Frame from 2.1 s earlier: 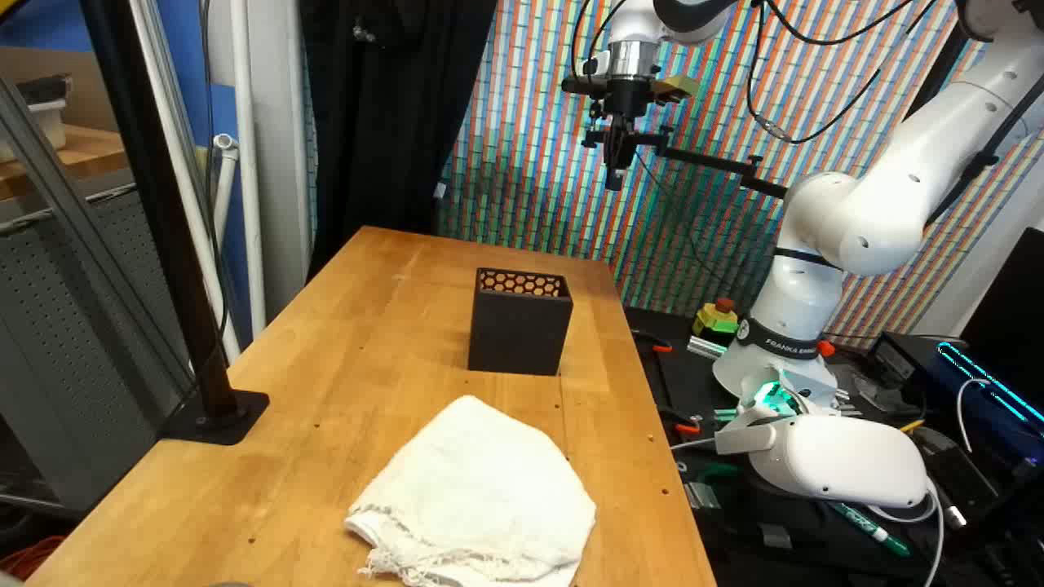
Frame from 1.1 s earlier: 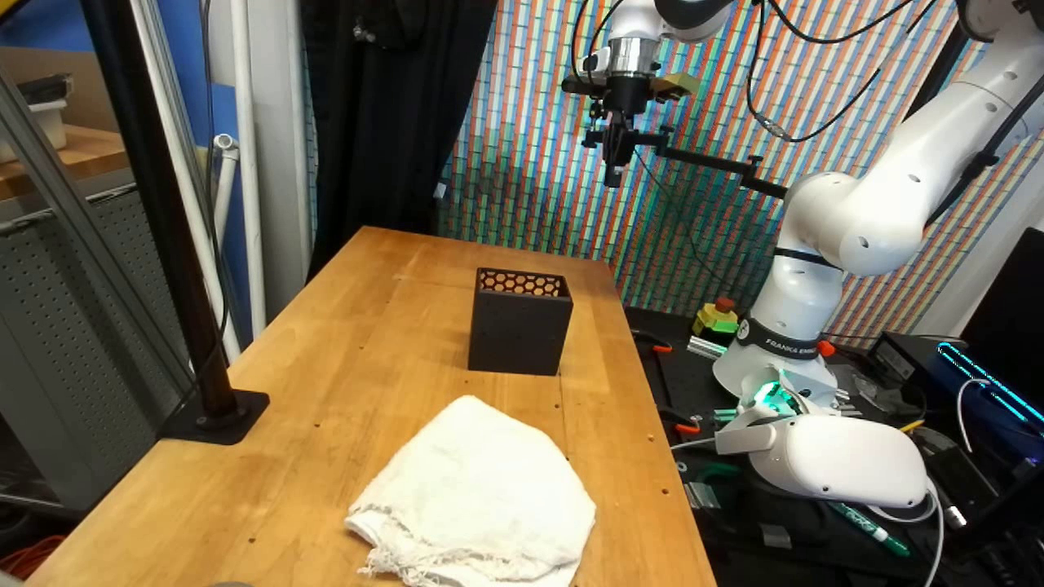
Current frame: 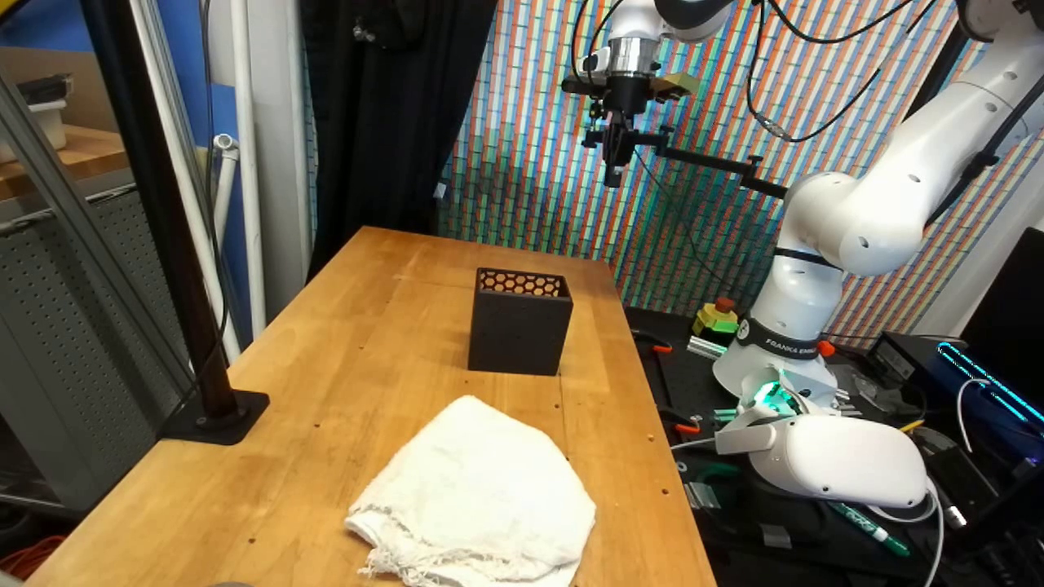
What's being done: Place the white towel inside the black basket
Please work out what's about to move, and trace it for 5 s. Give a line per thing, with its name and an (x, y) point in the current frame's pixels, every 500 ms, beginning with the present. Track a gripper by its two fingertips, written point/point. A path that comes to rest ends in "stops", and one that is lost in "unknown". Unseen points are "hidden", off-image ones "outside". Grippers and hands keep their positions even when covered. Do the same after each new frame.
gripper: (610, 185)/(614, 187) (605, 188)/(614, 192) (572, 196)/(609, 214) (543, 235)/(606, 260) (529, 278)/(600, 297) (522, 295)/(597, 308) (478, 386)/(559, 380) (426, 489)/(501, 455) (443, 544)/(507, 501) (459, 529)/(485, 512) (466, 475)/(476, 470)

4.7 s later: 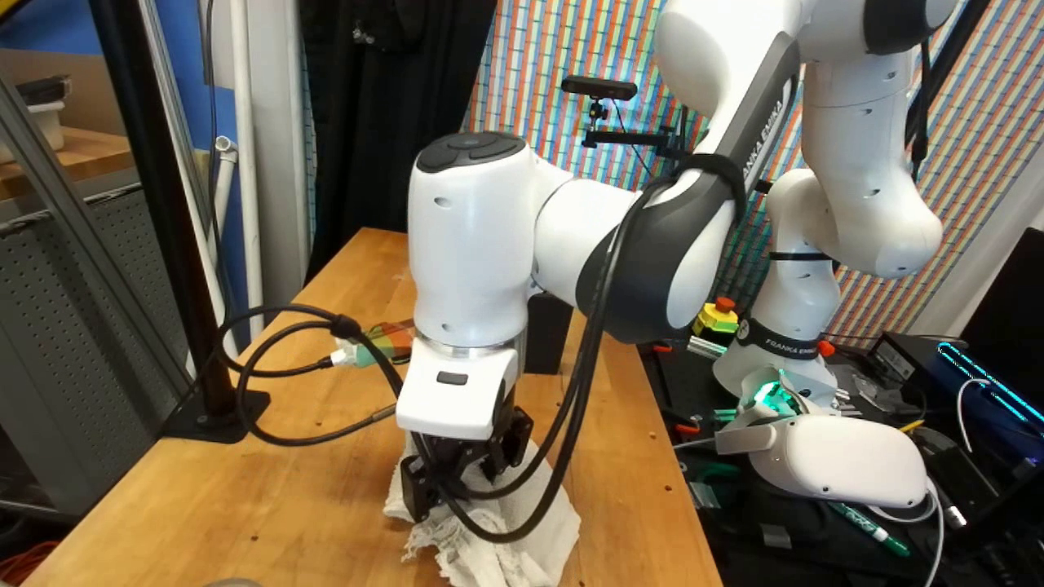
white towel: (488, 507) (486, 463) (520, 359) (557, 252) (540, 238) (523, 282) (526, 314) (533, 315) (547, 303) (554, 292) (547, 292)
gripper: (465, 505)/(475, 499) (470, 441)/(483, 436) (512, 321)/(525, 321) (565, 215)/(578, 219) (541, 204)/(552, 208) (505, 247)/(516, 250) (501, 295)/(512, 296) (504, 302)/(515, 303) (541, 267)/(552, 267) (545, 261)/(556, 260) (524, 262)/(534, 261)

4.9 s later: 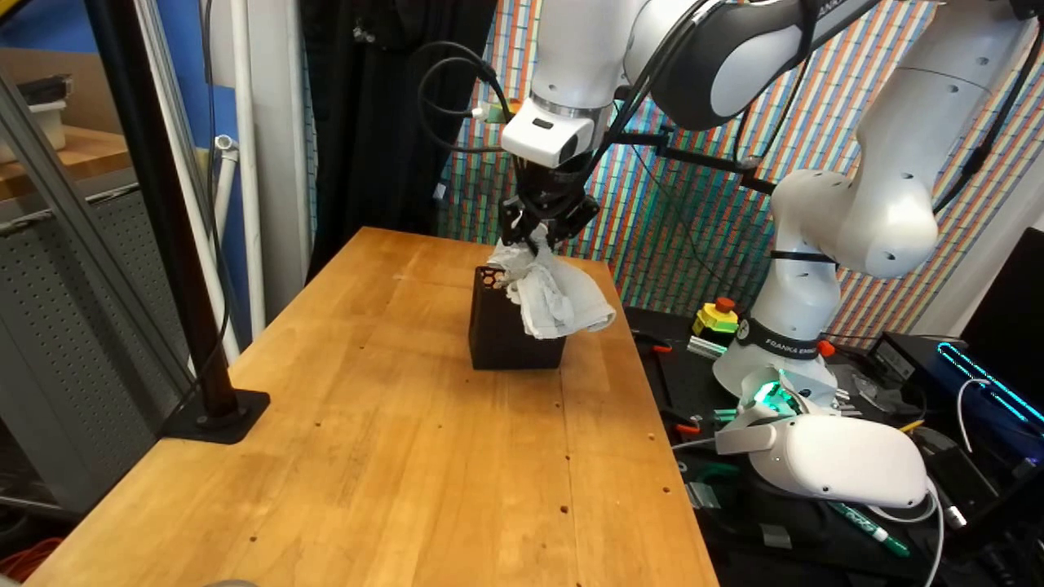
white towel: (551, 290) (537, 295) (530, 296) (527, 296) (524, 295) (524, 294) (524, 294) (523, 296) (519, 296) (513, 296) (510, 300)
black basket: (519, 318) (514, 320) (510, 323) (508, 326) (505, 329) stops
gripper: (533, 258)/(543, 257) (507, 282)/(517, 281) (496, 308)/(506, 307) (493, 310)/(511, 308) (481, 295)/(530, 289) (494, 261)/(538, 259) (515, 272)/(525, 271) (516, 283)/(522, 282) (503, 308)/(509, 307) (493, 316)/(498, 315) (492, 317)/(497, 316)

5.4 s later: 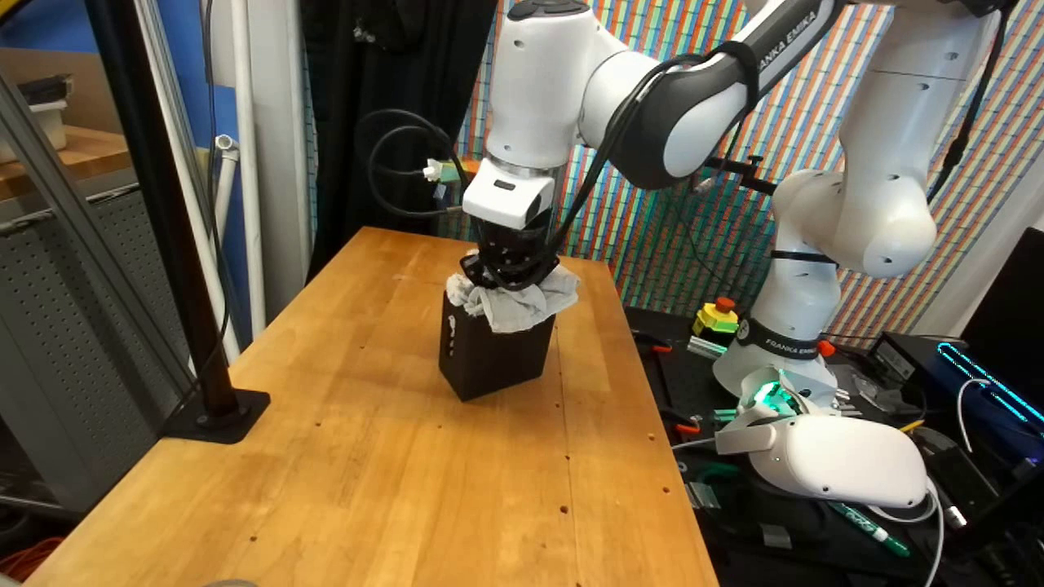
gripper: (500, 312)/(505, 311) (521, 275)/(527, 275) (541, 299)/(547, 298) (537, 348)/(543, 346) (526, 349)/(531, 347) (521, 313)/(526, 311) (531, 287)/(536, 286) (534, 289)/(539, 288) (530, 282)/(535, 281) (521, 266)/(526, 265) (498, 259)/(504, 258)

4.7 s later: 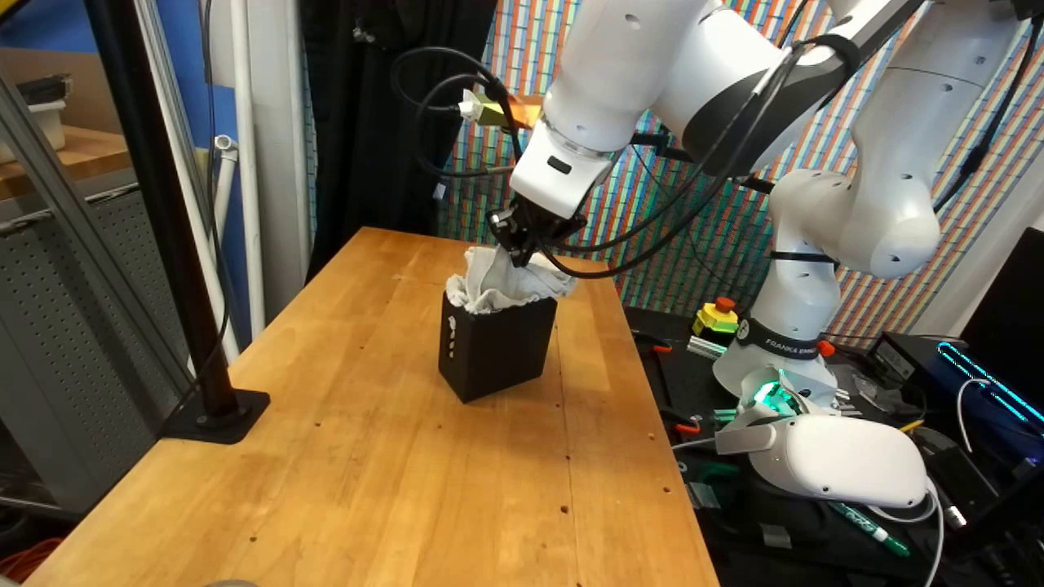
white towel: (507, 297) (503, 299) (493, 310) (498, 316) (504, 321) (510, 326) stops
gripper: (513, 259)/(519, 259) (486, 272)/(491, 271) (483, 301)/(489, 300) (491, 330)/(496, 329) (493, 338)/(499, 336) (505, 330)/(510, 328) (532, 283)/(538, 282) (560, 286)/(567, 285) (572, 304)/(578, 302) stops

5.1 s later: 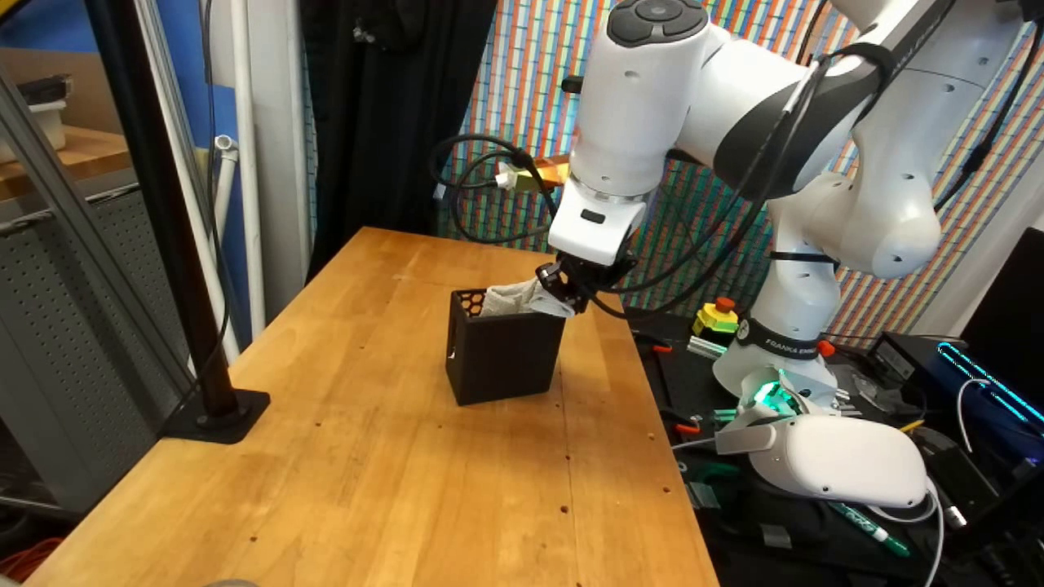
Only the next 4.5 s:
white towel: (516, 323) (514, 324) (509, 330) (507, 331) (502, 331) (485, 334) (477, 340) (476, 344) stops
black basket: (504, 344) (504, 344) (500, 347) (499, 347) (495, 346) (481, 340) (475, 338) (475, 338) (476, 339) (481, 348)
gripper: (571, 308)/(577, 307) (551, 291)/(557, 290) (533, 299)/(539, 298) (529, 297)/(535, 297) (517, 299)/(523, 298) (493, 304)/(499, 303) (478, 317)/(483, 316) (480, 332)/(486, 330) (484, 333)/(489, 331) (502, 314)/(508, 312)

